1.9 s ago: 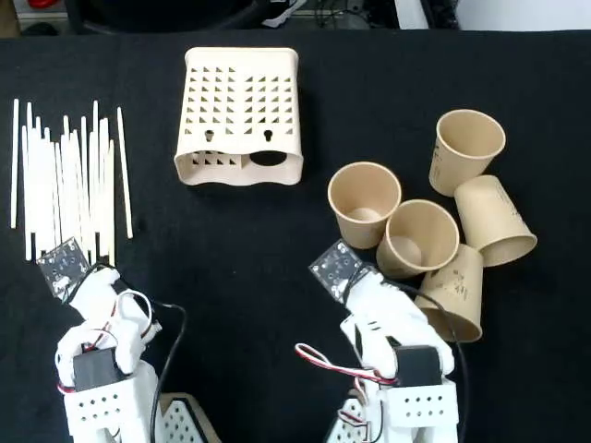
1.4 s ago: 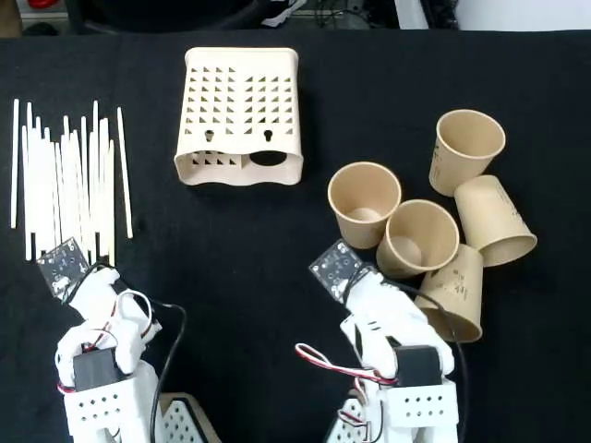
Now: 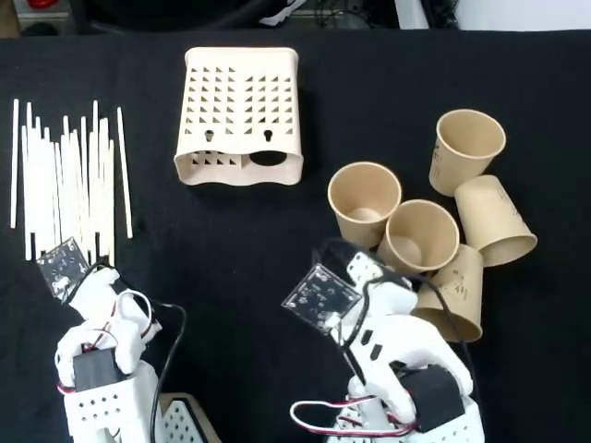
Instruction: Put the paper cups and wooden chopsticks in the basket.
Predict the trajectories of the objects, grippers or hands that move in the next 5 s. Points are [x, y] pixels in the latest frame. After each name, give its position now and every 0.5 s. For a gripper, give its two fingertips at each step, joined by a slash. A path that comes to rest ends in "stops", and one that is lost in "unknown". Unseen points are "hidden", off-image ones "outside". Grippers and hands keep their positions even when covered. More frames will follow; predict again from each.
beige plastic basket: [239, 117] [239, 117] [239, 117] [240, 116] [240, 114] [235, 128] [227, 152] [220, 174] [222, 186] [224, 199] [224, 201]
right gripper: [315, 253]/[328, 242] [289, 214]/[302, 193] [262, 175]/[276, 144] [267, 160]/[277, 135] [272, 145]/[278, 126] [275, 152]/[280, 138] [275, 174]/[281, 163] [276, 191]/[281, 182] [279, 191]/[278, 172] [282, 191]/[275, 163] [305, 203]/[301, 174]

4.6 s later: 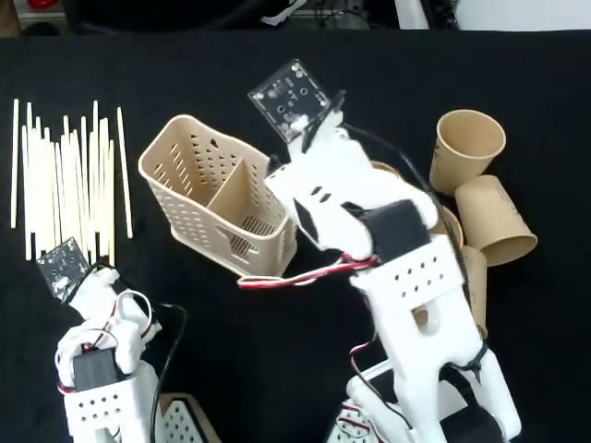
brown paper cup: [367, 203] [367, 202] [367, 202] [367, 201] [368, 200] [372, 199] [383, 197] [397, 175] [368, 129] [313, 126] [278, 163]
right gripper: [283, 191]/[274, 161] [311, 206]/[308, 178] [339, 222]/[342, 195] [356, 231]/[362, 208] [358, 231]/[363, 214] [363, 230]/[365, 219] [375, 224]/[378, 215] [387, 201]/[391, 193] [356, 166]/[362, 158] [304, 167]/[310, 159] [274, 199]/[279, 191]

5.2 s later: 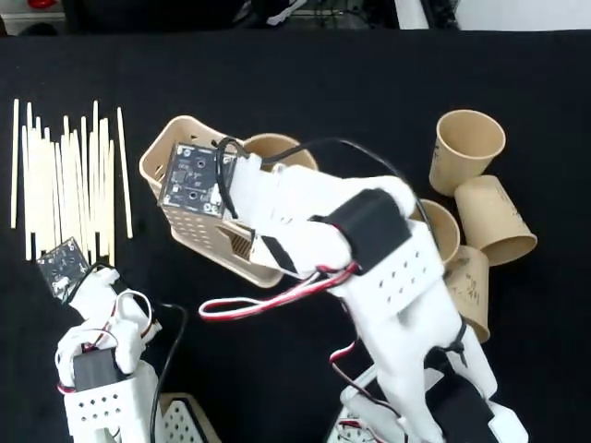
brown paper cup: [272, 180] [260, 194] [257, 199] [256, 200] [256, 200] [256, 200] [256, 200] [256, 200] [256, 200] [256, 200] [259, 196]
brown paper cup: [418, 239] [418, 239] hidden [418, 239] [418, 240] [418, 241] [395, 211] [356, 165] [291, 157] [281, 168] [287, 171]
right gripper: [270, 214]/[274, 206] [261, 231]/[269, 210] [326, 196]/[346, 144] [407, 250]/[426, 206] [407, 268]/[416, 241] [407, 267]/[412, 257] [387, 242]/[392, 234] [349, 204]/[356, 196] [285, 197]/[291, 188] [274, 207]/[280, 199] [285, 207]/[290, 199]

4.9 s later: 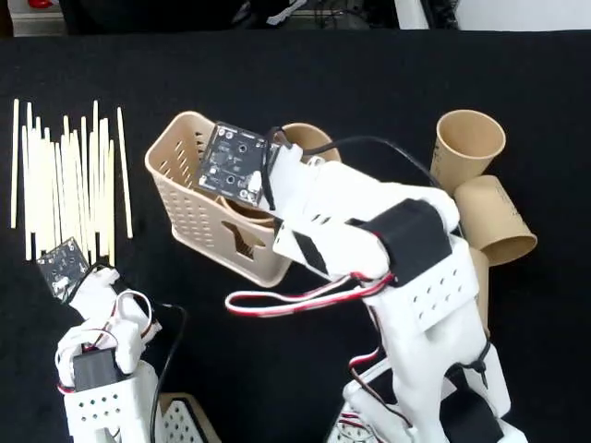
beige plastic basket: [228, 198] [225, 201] [225, 200] [223, 195] [218, 194] stops
brown paper cup: [260, 195] [256, 200] [255, 198] [252, 189] [248, 189] [248, 193] stops
brown paper cup: [288, 170] [284, 177] [282, 173] [269, 160] [282, 154] [263, 162] [264, 162] [264, 162] [263, 164] [255, 175] [247, 186]
right gripper: [286, 206]/[292, 197] [279, 213]/[284, 205] [274, 209]/[279, 201] [258, 193]/[263, 185] [281, 188]/[286, 180] [281, 197]/[288, 182] [297, 191]/[307, 178] [314, 184]/[326, 175] [331, 176]/[346, 171] [350, 167]/[368, 165] [370, 157]/[389, 159]

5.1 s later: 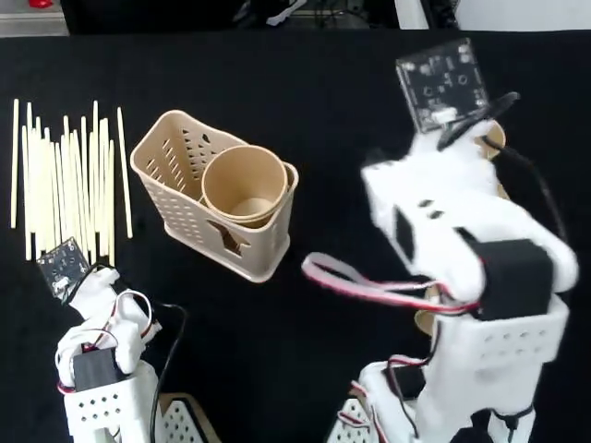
right gripper: [374, 155]/[393, 158] [430, 286]/[454, 269] [445, 319]/[473, 294] [451, 329]/[481, 297] [453, 332]/[488, 305] [454, 337]/[489, 311] [455, 342]/[489, 317] [470, 326]/[509, 301] [504, 279]/[557, 249] [500, 269]/[535, 244] [500, 256]/[525, 234]

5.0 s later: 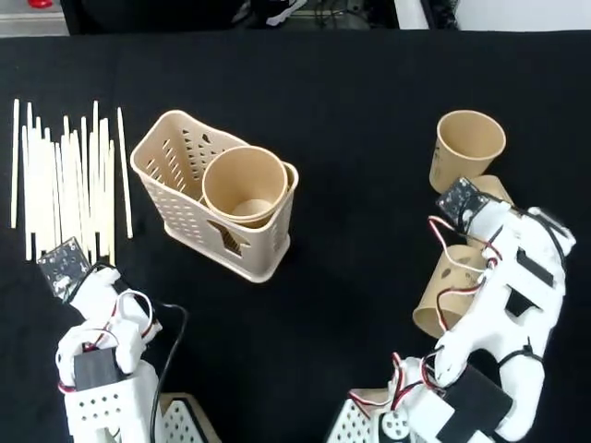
brown paper cup: [496, 222] [522, 230] [547, 231] [529, 218] [484, 197] [412, 183] [303, 180] [258, 186] [257, 175] [242, 180] [244, 183]
brown paper cup: [454, 294] [460, 299] [462, 301] [461, 301] [461, 301] [461, 301] [461, 301] hidden [464, 303] [464, 303] hidden
right gripper: [500, 256]/[525, 234] [531, 252]/[544, 241] [562, 249]/[571, 241] [550, 235]/[559, 228] [508, 215]/[518, 209] [442, 196]/[452, 190] [338, 179]/[348, 172] [284, 165]/[294, 157] [283, 158]/[295, 150] [274, 162]/[288, 150] [311, 150]/[321, 135]

